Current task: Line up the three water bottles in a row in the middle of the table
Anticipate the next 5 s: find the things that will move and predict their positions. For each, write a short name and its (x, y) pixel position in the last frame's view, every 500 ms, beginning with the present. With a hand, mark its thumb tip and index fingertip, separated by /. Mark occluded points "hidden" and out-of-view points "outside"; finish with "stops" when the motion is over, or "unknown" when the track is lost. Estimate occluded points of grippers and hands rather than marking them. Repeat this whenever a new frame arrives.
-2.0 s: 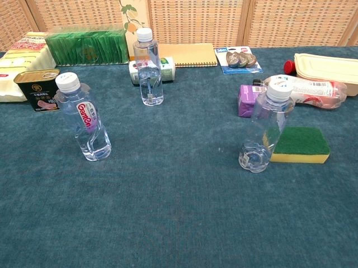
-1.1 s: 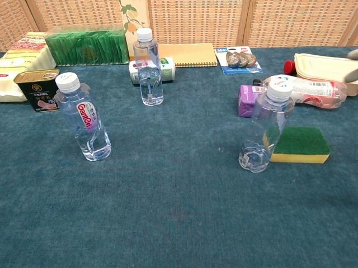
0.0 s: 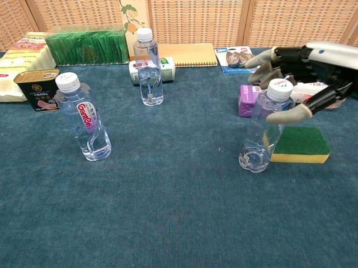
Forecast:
empty clear water bottle: (266, 127) (265, 130) (247, 126) (226, 106) (221, 106) (223, 113) (224, 119) stops
right robot hand: (267, 119)/(245, 66) (245, 129)/(229, 92) (227, 105)/(224, 93) (202, 91)/(200, 77) (195, 98)/(193, 85) (196, 109)/(189, 92) (203, 109)/(180, 54) (213, 95)/(186, 22) (312, 86)/(319, 32) outside outside

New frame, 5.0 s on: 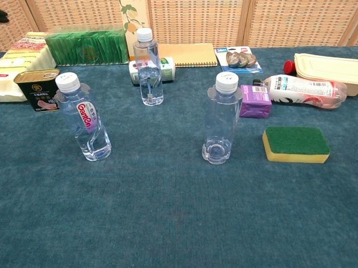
water bottle with Ganten label: (83, 117) (83, 117) (91, 112) (94, 103) (120, 94) (158, 97) (166, 107) (170, 113) (166, 116) stops
left robot hand: outside (43, 131)/(72, 65) (75, 120)/(92, 76) (88, 110)/(100, 73) (112, 104)/(123, 62) (151, 108)/(161, 64) (159, 117)/(169, 74) (162, 124)/(173, 77) (161, 130)/(168, 72) (94, 124)/(106, 59) (81, 78)/(75, 18)

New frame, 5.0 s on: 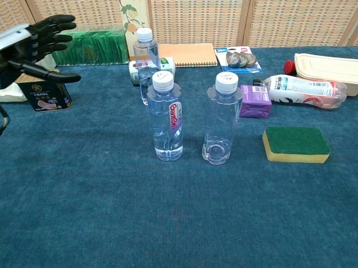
half-full clear water bottle: (148, 68) (148, 68) (148, 68) (148, 68) (137, 66) (110, 77) (106, 104) (110, 114) (113, 116) (112, 115) (110, 114)
left robot hand: (81, 78)/(75, 18) (131, 64)/(122, 19) (152, 65)/(142, 28) (155, 57)/(148, 33) (142, 53)/(138, 35) (112, 67)/(115, 46) (107, 96)/(122, 79) (112, 106)/(128, 90) (115, 109)/(132, 93) (115, 118)/(129, 78) (101, 123)/(114, 64)

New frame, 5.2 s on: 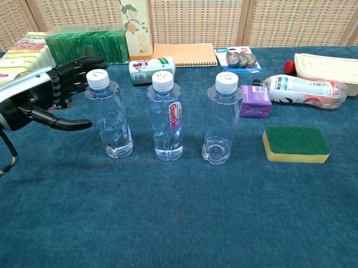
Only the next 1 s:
left robot hand: (92, 123)/(105, 60) (5, 108)/(18, 34) outside

